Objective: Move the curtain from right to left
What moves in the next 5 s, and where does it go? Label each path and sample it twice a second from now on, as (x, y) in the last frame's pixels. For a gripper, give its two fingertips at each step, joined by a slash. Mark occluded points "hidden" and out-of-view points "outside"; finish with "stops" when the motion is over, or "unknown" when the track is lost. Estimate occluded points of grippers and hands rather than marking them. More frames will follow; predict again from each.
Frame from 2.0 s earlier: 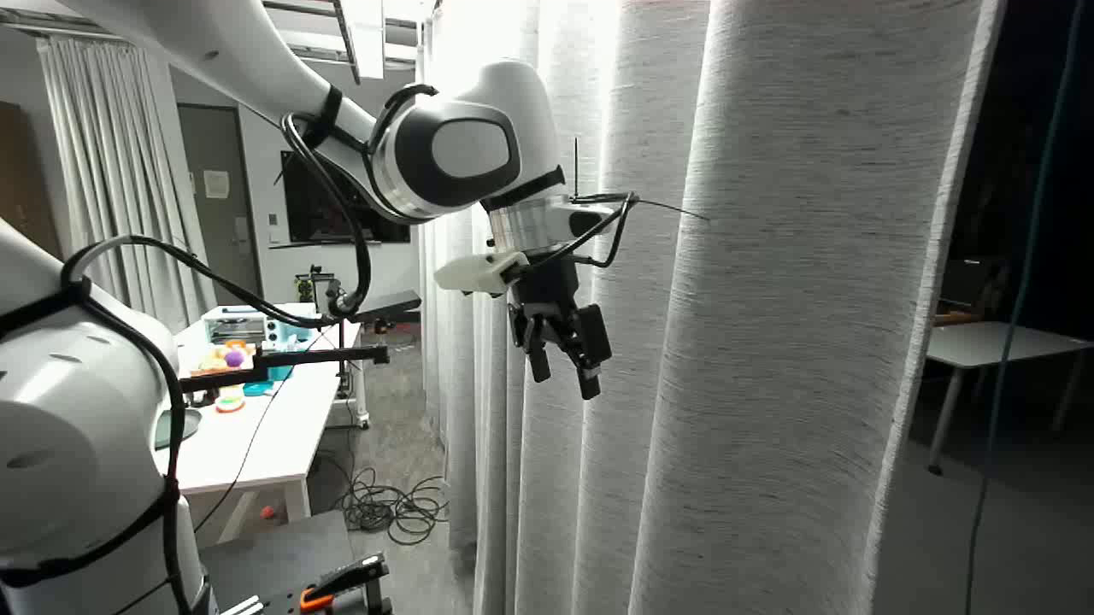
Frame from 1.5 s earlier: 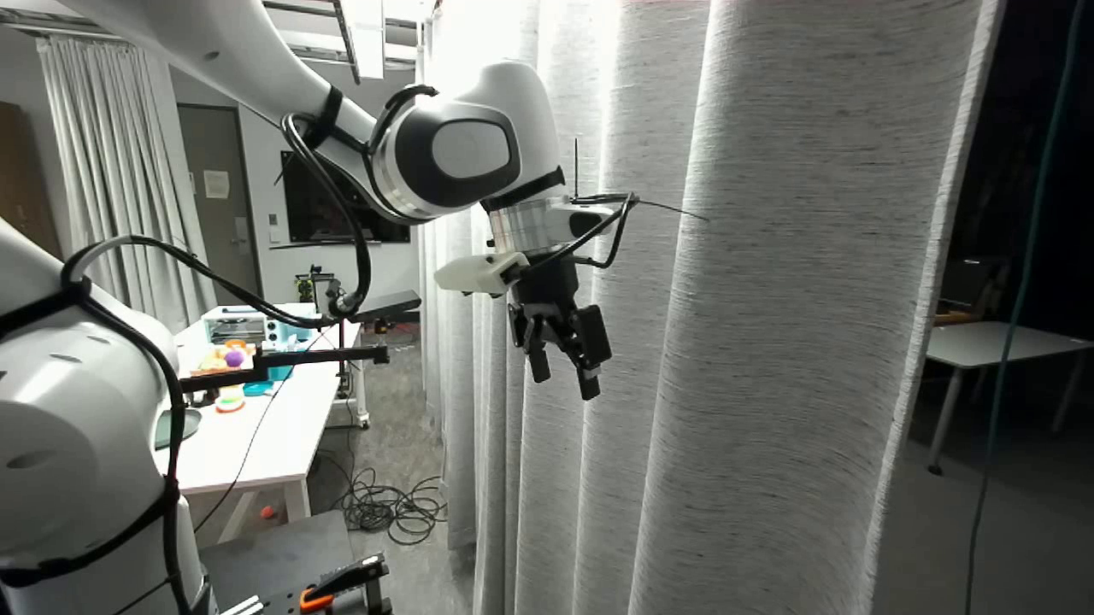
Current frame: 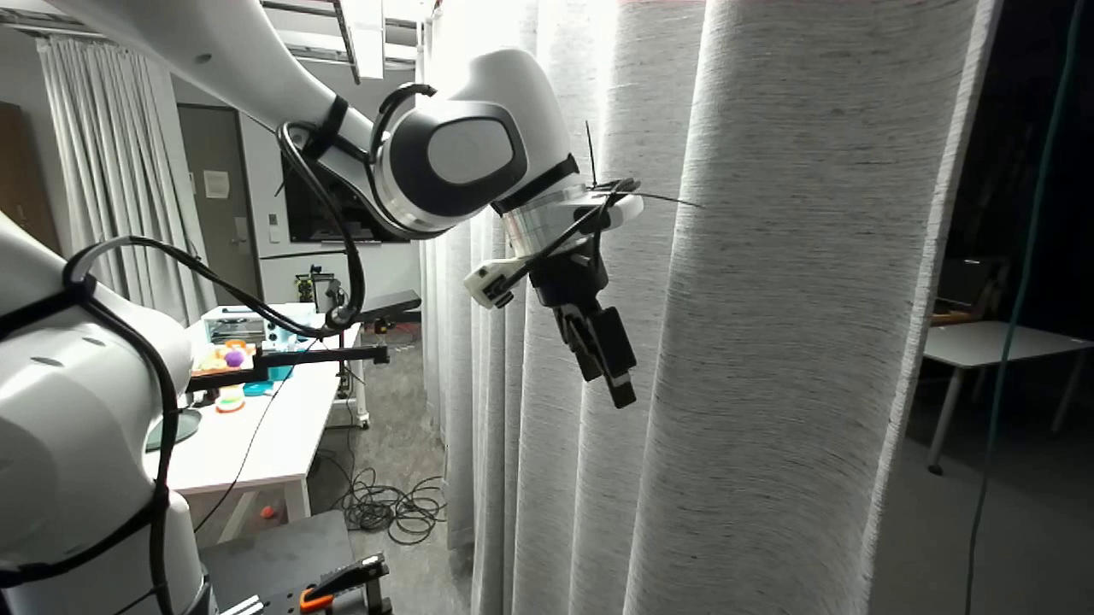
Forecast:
light grey curtain: (692, 304) (692, 304) (692, 304) (708, 304) (708, 304) (699, 304) (684, 303) (634, 301) (584, 298) (547, 299) (526, 304)
gripper: (624, 402)/(593, 379) (641, 402)/(625, 381) (677, 386)/(660, 370) (723, 407)/(709, 394) (703, 432)/(699, 429) (710, 436)/(709, 435) (676, 391)/(675, 391) (640, 335)/(640, 336) (622, 312)/(621, 312) (551, 295)/(550, 295) (472, 279)/(471, 279)

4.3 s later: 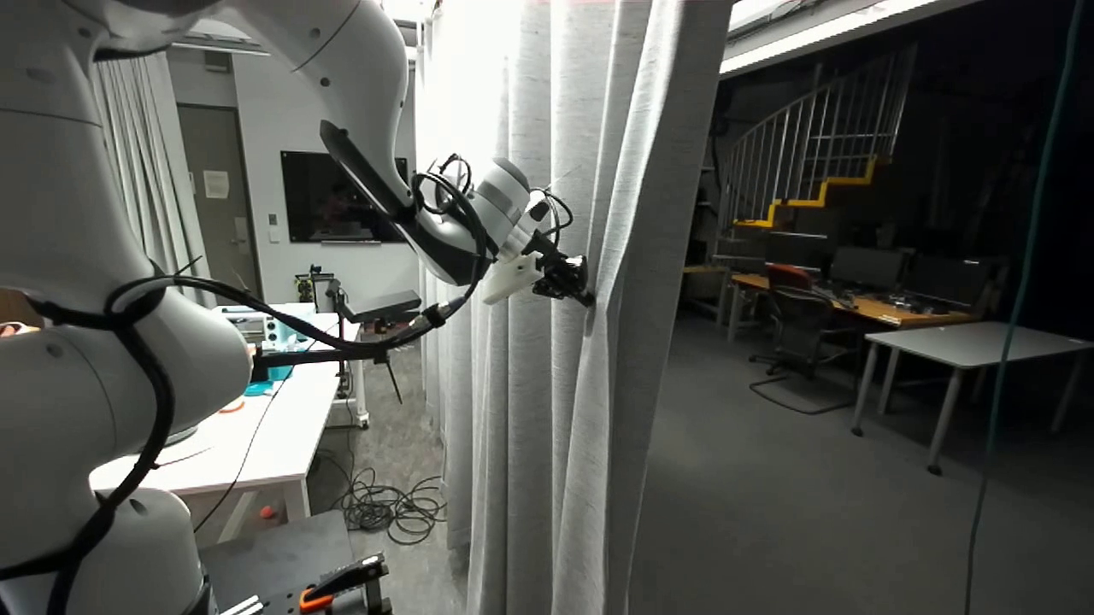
light grey curtain: (557, 297) (536, 302) (515, 307) (496, 311) (504, 307) (513, 304) stops
gripper: (590, 302)/(589, 302) (507, 288)/(506, 289) (437, 270)/(436, 270) (422, 261)/(421, 262) (452, 267)/(451, 267) (459, 266)/(458, 266) (461, 266)/(461, 267) (463, 267)/(463, 267) (461, 265)/(461, 265) (463, 266)/(463, 266) (471, 269)/(471, 269)

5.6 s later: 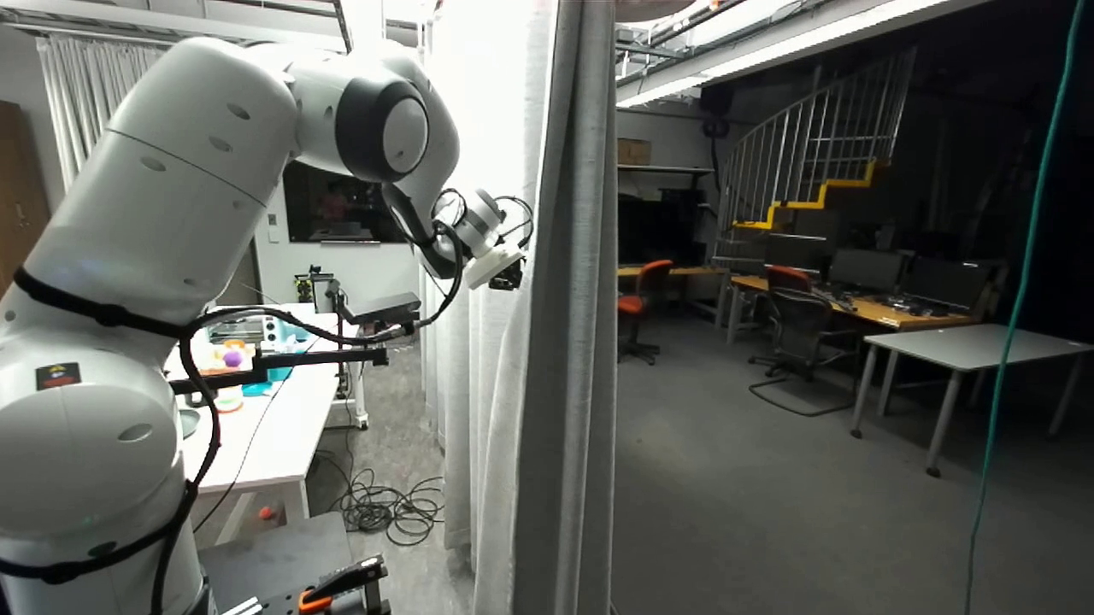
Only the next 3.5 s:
light grey curtain: (527, 302) (547, 306) (562, 313) (543, 308) (520, 307) (496, 301) (504, 300) (515, 302)
gripper: (531, 288)/(531, 289) (601, 311)/(601, 311) (607, 320)/(605, 321) (586, 402)/(566, 403) (567, 423)/(522, 413) (597, 414)/(551, 401) (599, 389)/(566, 375) (561, 374)/(548, 357)

